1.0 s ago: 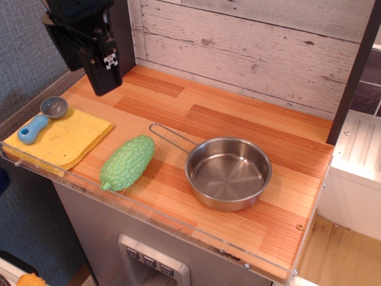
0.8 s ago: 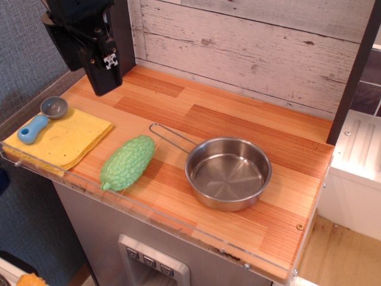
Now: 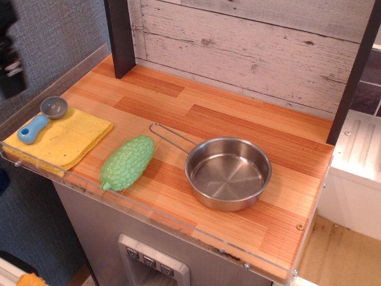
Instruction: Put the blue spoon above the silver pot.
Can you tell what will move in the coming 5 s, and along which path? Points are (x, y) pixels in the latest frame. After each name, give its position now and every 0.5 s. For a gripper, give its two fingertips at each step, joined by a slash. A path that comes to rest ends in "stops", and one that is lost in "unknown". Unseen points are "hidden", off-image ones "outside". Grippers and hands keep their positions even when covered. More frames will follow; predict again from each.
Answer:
blue-handled spoon with gray bowl: (42, 120) (42, 120) (42, 120) (42, 120) (47, 122) (57, 127) (103, 109) (158, 84) (234, 84) (292, 115) (297, 130)
black robot gripper: (0, 71)/(14, 94) (0, 107)/(27, 125) (7, 112)/(37, 129) (15, 114)/(46, 132) (27, 122)/(53, 137) (39, 130)/(55, 140) (86, 114)/(101, 121) (143, 91)/(157, 97) (221, 94)/(236, 99) (278, 127)/(296, 135) (280, 128)/(305, 141)

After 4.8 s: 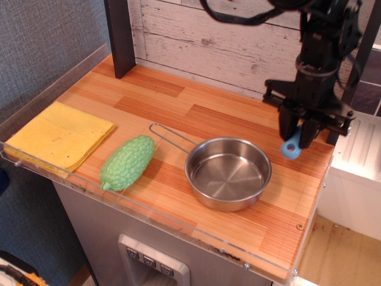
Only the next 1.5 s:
blue-handled spoon with gray bowl: (299, 126) (293, 137) (290, 143) (293, 144)
black robot gripper: (286, 138)/(305, 147) (272, 113)/(306, 132) (246, 103)/(289, 127) (200, 113)/(247, 135)

